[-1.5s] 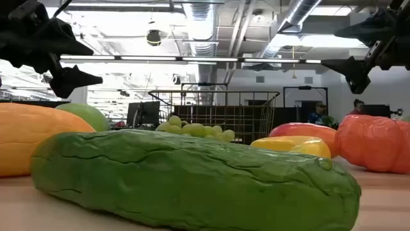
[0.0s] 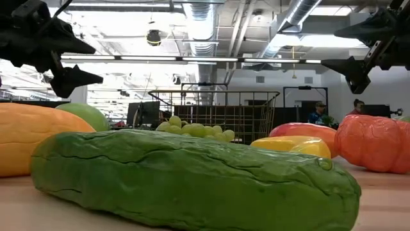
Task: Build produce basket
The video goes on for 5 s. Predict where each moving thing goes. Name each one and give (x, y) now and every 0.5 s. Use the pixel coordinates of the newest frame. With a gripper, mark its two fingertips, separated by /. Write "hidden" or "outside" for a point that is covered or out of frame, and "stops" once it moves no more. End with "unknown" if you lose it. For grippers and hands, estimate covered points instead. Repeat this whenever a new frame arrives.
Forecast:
pale green pear: (407, 134) (407, 134) (407, 134) (407, 134) (407, 134) (407, 134) (407, 134) (407, 134) hidden (350, 106) (288, 80)
robot's left gripper: (103, 79)/(98, 54) (104, 82)/(111, 59) (102, 85)/(110, 60) (103, 76)/(110, 50) (104, 75)/(110, 48) (104, 75)/(110, 48) (103, 79)/(110, 53) stops
robot's right gripper: (335, 37)/(322, 66) (333, 39)/(321, 67) (320, 42)/(318, 69) (319, 45)/(321, 71) (315, 11)/(325, 29) (347, 44)/(361, 52) (396, 91)/outside (392, 124)/outside (400, 138)/outside (352, 109)/(374, 112) (263, 39)/(275, 50)

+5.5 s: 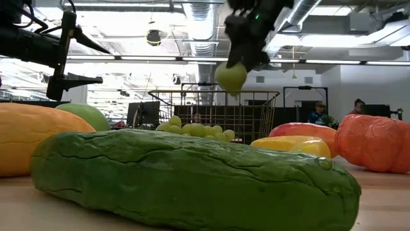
pale green pear: (231, 77) (240, 113) (243, 128) (243, 130) stops
orange pumpkin: (375, 144) (375, 144) (375, 144) (375, 144) (375, 144) (377, 142) (379, 140) (374, 128) (341, 76) (262, 72) (242, 89)
robot's right gripper: (227, 71)/(235, 79) (238, 112)/(239, 114) (242, 122)/(244, 124) (269, 52)/(278, 66) (303, 84)/(313, 98) (349, 84)/(355, 103) (372, 139)/(372, 138) (370, 139)/(370, 139) (339, 70)/(344, 84) (239, 53)/(249, 66) (221, 93)/(233, 98)

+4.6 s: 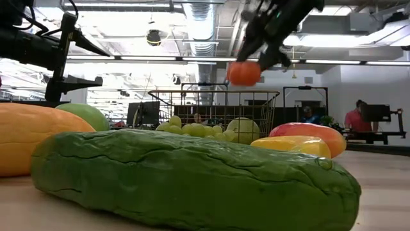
orange pumpkin: (244, 73) (242, 93) (239, 112) hidden hidden hidden hidden hidden hidden hidden hidden
robot's right gripper: (235, 67)/(245, 77) (222, 97)/(234, 101) (228, 111)/(240, 110) (229, 112)/(243, 110) (226, 96)/(240, 97) (297, 35)/(311, 46) outside outside outside outside outside

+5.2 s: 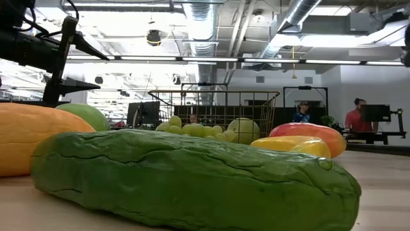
dark green lime: hidden hidden hidden hidden hidden hidden hidden hidden (245, 62) (222, 88) (213, 107)
robot's right gripper: outside outside outside outside outside outside outside (356, 102)/(396, 110) (234, 61)/(252, 74) (201, 93)/(212, 95) (206, 120)/(212, 118)

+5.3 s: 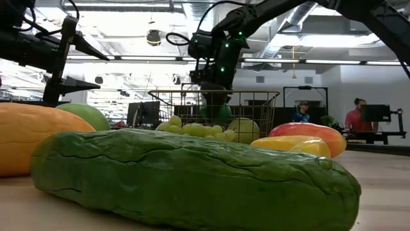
dark green lime: (216, 113) (217, 116) (217, 116) (212, 132) (204, 135) stops
robot's right gripper: (208, 122)/(213, 119) (208, 122)/(214, 119) (209, 123)/(215, 119) (210, 123)/(215, 119) (223, 91)/(231, 96) (294, 12)/(307, 32) outside outside outside outside outside

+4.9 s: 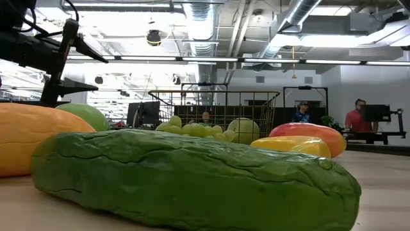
red apple: hidden (332, 53) (251, 74) (217, 92) (213, 107) (214, 119) (212, 126) (209, 130) stops
robot's right gripper: outside (331, 41)/(340, 55) (232, 64)/(242, 72) (208, 97)/(218, 101) (209, 109)/(219, 113) (211, 113)/(222, 118) (209, 106)/(221, 112) (269, 58)/(281, 72) outside outside outside

